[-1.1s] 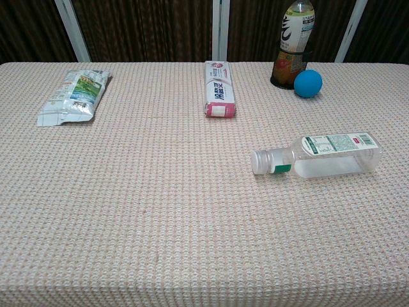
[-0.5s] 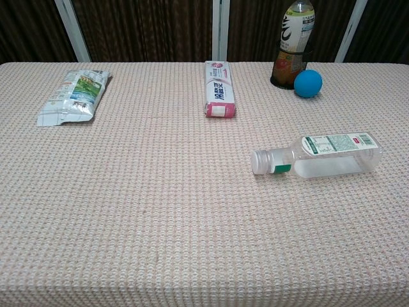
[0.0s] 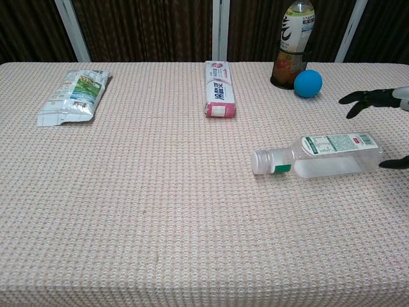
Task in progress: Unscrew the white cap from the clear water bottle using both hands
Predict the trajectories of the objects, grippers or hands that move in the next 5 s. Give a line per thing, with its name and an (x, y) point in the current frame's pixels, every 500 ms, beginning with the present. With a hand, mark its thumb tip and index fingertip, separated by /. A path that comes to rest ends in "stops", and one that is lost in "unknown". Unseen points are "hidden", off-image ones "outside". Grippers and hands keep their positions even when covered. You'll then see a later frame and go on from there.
clear water bottle: (325, 156) (323, 154) (281, 132) (217, 103) (190, 97) (174, 98) (173, 101) (174, 95) (173, 95) (173, 89) (172, 91)
white bottle cap: (258, 162) (257, 162) (214, 129) (149, 81) (120, 65) (100, 65) (100, 70) (98, 62) (96, 59) (95, 51) (94, 53)
left robot hand: outside outside outside outside (67, 96)/(93, 6) (93, 84)/(112, 0) (97, 78)/(113, 0) (90, 73)/(107, 0) (92, 68)/(108, 0) (91, 65)/(108, 0) (91, 63)/(108, 0)
right robot hand: (379, 165)/(347, 118) (346, 169)/(317, 133) (298, 147)/(279, 114) (238, 122)/(223, 89) (213, 117)/(199, 86) (198, 120)/(184, 89) (197, 122)/(184, 92) (198, 117)/(185, 87) (198, 119)/(184, 88) (198, 113)/(185, 82) (197, 115)/(184, 84)

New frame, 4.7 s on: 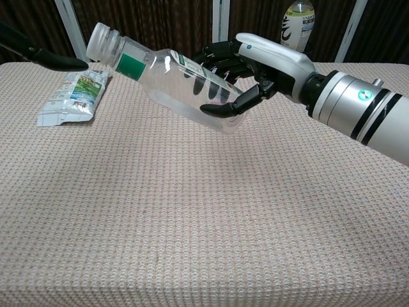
clear water bottle: (175, 82) (171, 97) (176, 88) (174, 93) (178, 88) (178, 86) (179, 86) (180, 85) (182, 86) (209, 90) (247, 101)
white bottle cap: (98, 42) (91, 61) (97, 48) (93, 54) (98, 49) (98, 46) (101, 45) (103, 44) (103, 42) (88, 57) (77, 115)
left robot hand: (89, 67)/(107, 0) (92, 61)/(109, 0) (88, 65)/(107, 0) (89, 58)/(107, 0) (87, 76)/(105, 0) (91, 75)/(109, 17) (94, 68)/(110, 23) (97, 62)/(112, 28) (99, 59)/(111, 26) (84, 72)/(95, 42) (64, 123)/(81, 90)
right robot hand: (200, 108)/(187, 77) (196, 120)/(181, 89) (200, 112)/(187, 81) (198, 117)/(185, 86) (203, 113)/(189, 82) (203, 112)/(189, 81) (204, 111)/(191, 80) (205, 111)/(192, 79) (207, 111)/(193, 80) (232, 112)/(217, 82) (267, 117)/(250, 86)

